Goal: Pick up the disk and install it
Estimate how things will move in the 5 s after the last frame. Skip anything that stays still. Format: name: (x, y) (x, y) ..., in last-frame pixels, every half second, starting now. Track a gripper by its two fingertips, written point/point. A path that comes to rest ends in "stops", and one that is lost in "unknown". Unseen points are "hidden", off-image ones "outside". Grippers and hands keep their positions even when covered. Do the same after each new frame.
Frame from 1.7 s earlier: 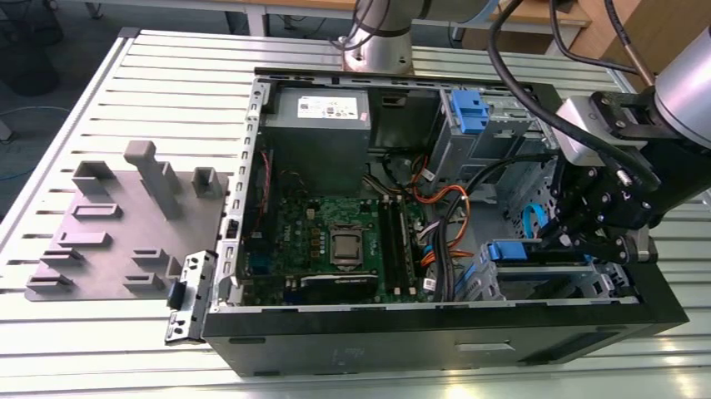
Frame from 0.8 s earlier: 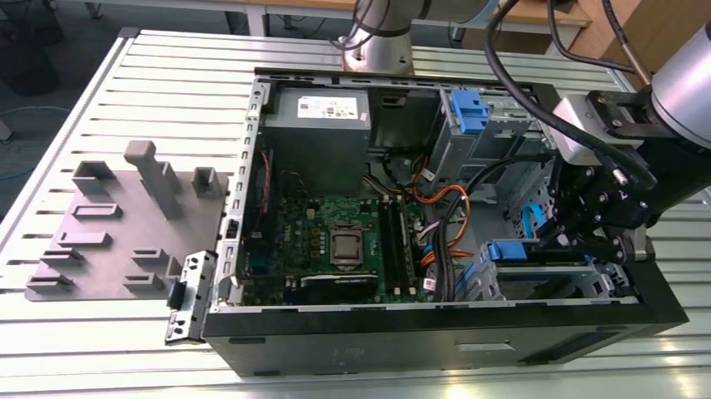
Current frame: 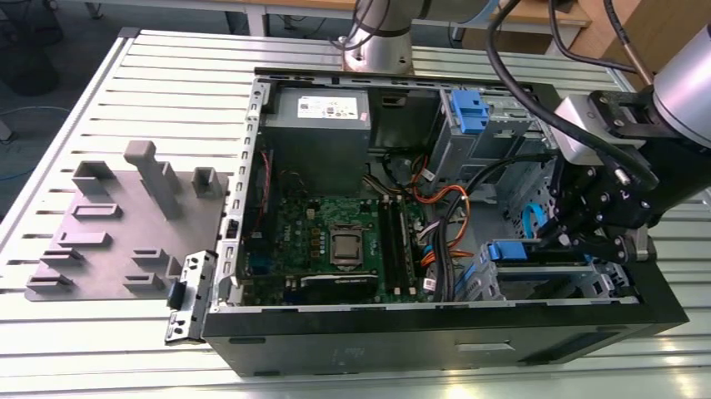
gripper: (552, 237)/(554, 242) (552, 237)/(554, 242) (552, 238)/(554, 243) (551, 238)/(553, 243) (550, 239)/(552, 244) (549, 240)/(552, 245) (549, 240)/(552, 245) (548, 237)/(553, 248) (551, 233)/(556, 245) (559, 224)/(565, 236) (564, 224)/(570, 236)

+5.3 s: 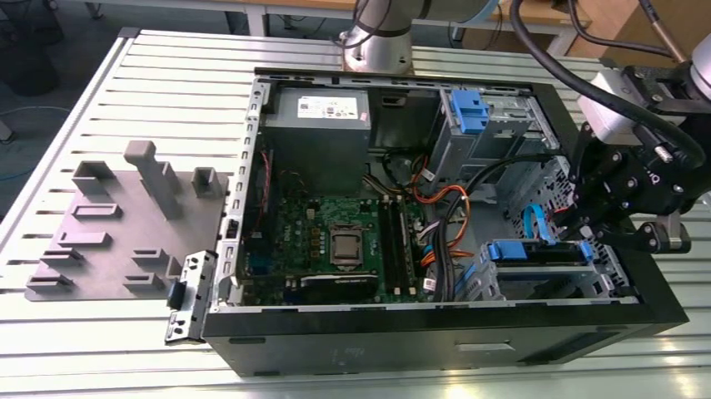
gripper: (568, 224)/(573, 236) (569, 224)/(574, 236) (569, 224)/(574, 236) (569, 223)/(574, 235) (569, 218)/(574, 230) (570, 212)/(575, 224) (574, 209)/(579, 220) (586, 208)/(592, 219) (595, 207)/(601, 219) stops

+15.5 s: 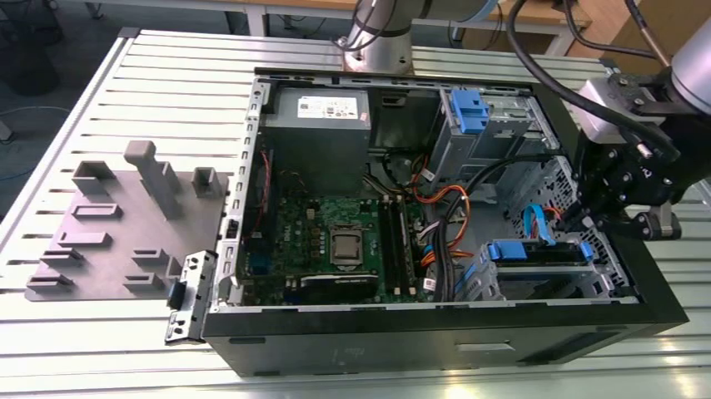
gripper: (574, 221)/(577, 226) (577, 228)/(580, 233) (579, 234)/(581, 239) stops

